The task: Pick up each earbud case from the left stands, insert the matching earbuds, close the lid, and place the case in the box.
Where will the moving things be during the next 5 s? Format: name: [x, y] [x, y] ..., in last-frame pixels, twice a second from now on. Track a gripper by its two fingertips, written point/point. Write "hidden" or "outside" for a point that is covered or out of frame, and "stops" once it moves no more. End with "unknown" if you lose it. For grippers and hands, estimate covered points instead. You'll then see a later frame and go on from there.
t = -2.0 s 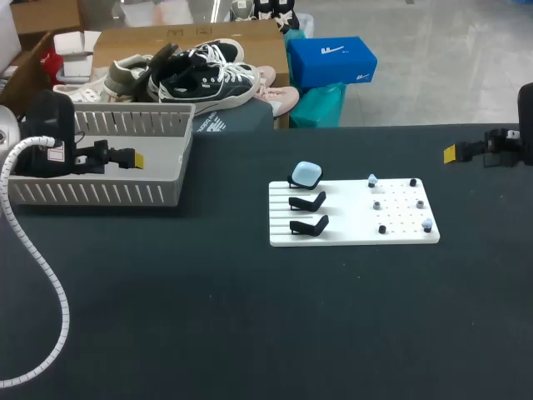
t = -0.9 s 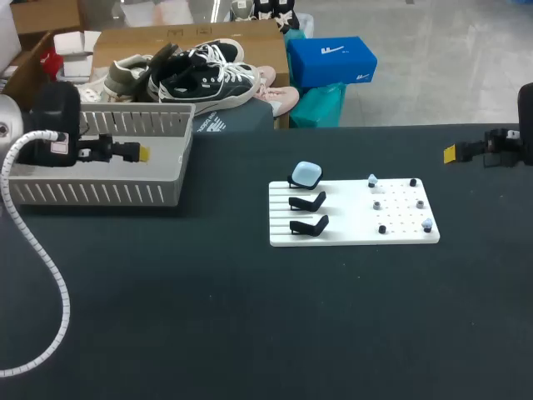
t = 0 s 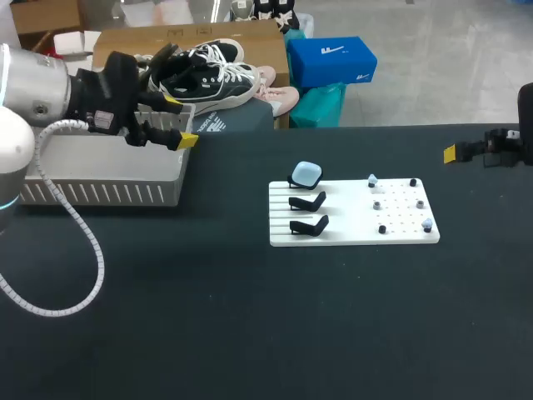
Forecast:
light blue earbud case: [306, 174] [306, 174] [306, 174] [306, 174] [306, 174] [306, 174] [306, 174] [306, 174] [306, 174] [306, 173] [301, 162]
robot's left gripper: [179, 110]/[193, 140] [225, 125]/[229, 158] [261, 142]/[261, 171] [276, 152]/[275, 178] [283, 160]/[284, 174] [287, 163]/[288, 178] [292, 166]/[294, 180] [295, 165]/[297, 182] [300, 167]/[302, 182] [300, 168]/[302, 180] [297, 165]/[298, 172]

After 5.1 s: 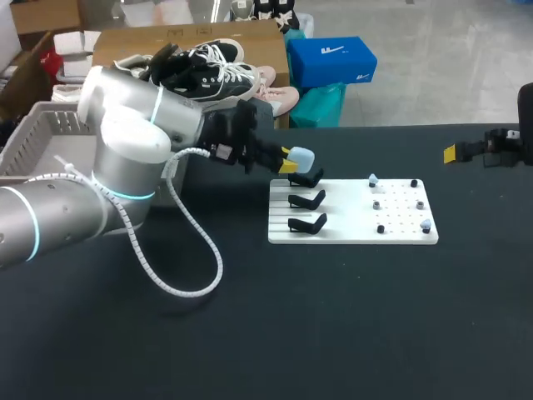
light blue earbud case: [300, 160] [283, 145] [280, 167] [276, 173] [276, 173] [292, 183] [305, 189] stops
robot's left gripper: [294, 160]/[296, 167] [279, 146]/[279, 153] [276, 168]/[275, 178] [272, 173]/[272, 183] [271, 173]/[272, 184] [290, 181]/[291, 192] [301, 189]/[301, 200] stops
robot's right gripper: [447, 157]/[484, 161] [447, 157]/[484, 161] [447, 157]/[484, 161] [447, 157]/[484, 161] [447, 157]/[484, 161] [447, 159]/[483, 162] [427, 175]/[462, 168] [396, 190]/[431, 177] [362, 198]/[399, 183] [336, 203]/[373, 187] [324, 205]/[362, 189]

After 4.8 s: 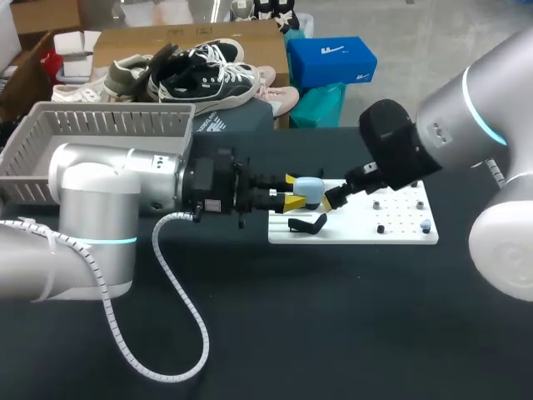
robot's right gripper: [327, 205]/[365, 189] [318, 200]/[356, 186] [314, 199]/[352, 185] [313, 197]/[352, 183] [314, 195]/[352, 181] [314, 184]/[353, 171] [345, 162]/[385, 147] [388, 179]/[428, 162] [409, 211]/[454, 188] [416, 225]/[452, 206] [417, 226]/[439, 216]

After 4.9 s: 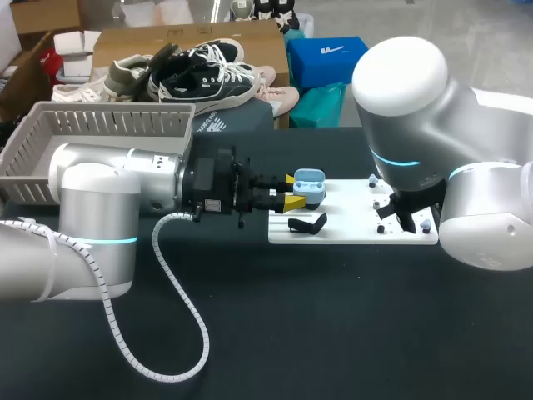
light blue earbud: [426, 225] [426, 225] [426, 225] hidden hidden hidden [384, 172] [350, 170] [327, 171] [327, 172] [323, 177]
robot's right gripper: [416, 227]/[440, 215] [418, 229]/[439, 220] [422, 228]/[437, 221] [425, 227]/[435, 223] [426, 226]/[434, 223] [419, 205]/[426, 201] [381, 173]/[389, 169] [340, 174]/[349, 169] [324, 173]/[333, 169] [324, 172]/[333, 169] [321, 178]/[331, 177]

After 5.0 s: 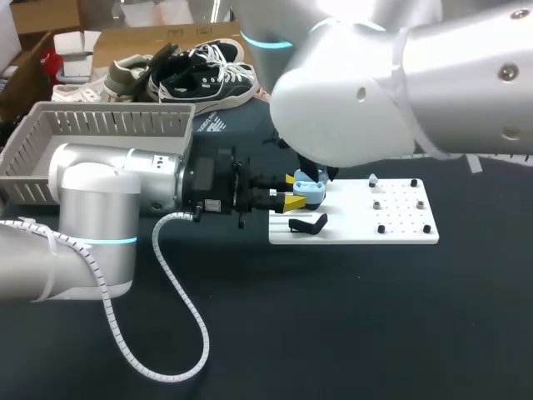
robot's right gripper: [321, 178]/[331, 177] [320, 176]/[329, 175] [327, 173]/[337, 174] [327, 167]/[336, 168] [326, 169]/[335, 171] [323, 172]/[331, 173] [321, 173]/[330, 174] [323, 174]/[331, 175] [323, 175]/[332, 176] [324, 176]/[332, 177] [323, 180]/[331, 180]

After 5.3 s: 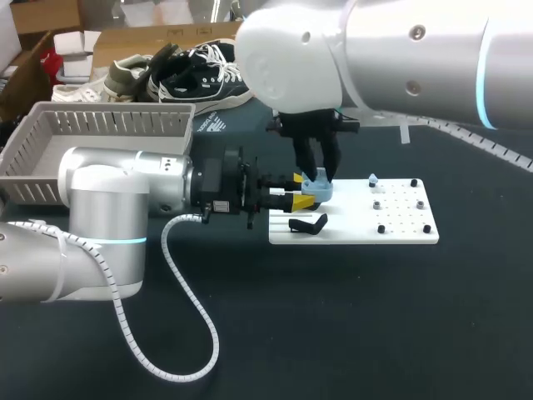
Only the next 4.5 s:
robot's right gripper: [318, 179]/[331, 179] [311, 169]/[329, 171] [337, 139]/[374, 148] [369, 142]/[394, 148] [373, 159]/[395, 165] [369, 173]/[390, 181] [364, 177]/[383, 185] [367, 178]/[383, 185] [366, 180]/[380, 186] [370, 181]/[376, 184]

